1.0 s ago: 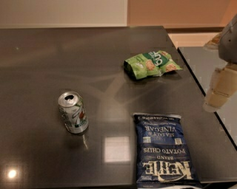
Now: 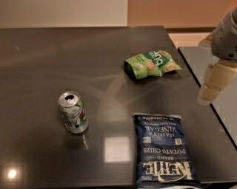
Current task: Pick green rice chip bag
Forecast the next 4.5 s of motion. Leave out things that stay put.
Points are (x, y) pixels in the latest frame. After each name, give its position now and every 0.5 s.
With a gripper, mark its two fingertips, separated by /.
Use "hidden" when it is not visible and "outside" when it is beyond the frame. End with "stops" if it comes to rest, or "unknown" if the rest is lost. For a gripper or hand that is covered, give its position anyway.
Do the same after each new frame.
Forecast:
green rice chip bag: (151, 65) (151, 65) (151, 65) (151, 65) (151, 65) (151, 65) (151, 65) (149, 63) (147, 54) (142, 40)
robot gripper: (202, 103)/(199, 45) (189, 91)/(185, 42) (176, 78)/(171, 38) (169, 77)/(161, 41) (163, 78)/(154, 44) (157, 78)/(148, 48) (153, 75)/(147, 56) (150, 69)/(147, 59) (149, 58)/(146, 51) (145, 44)/(144, 38)

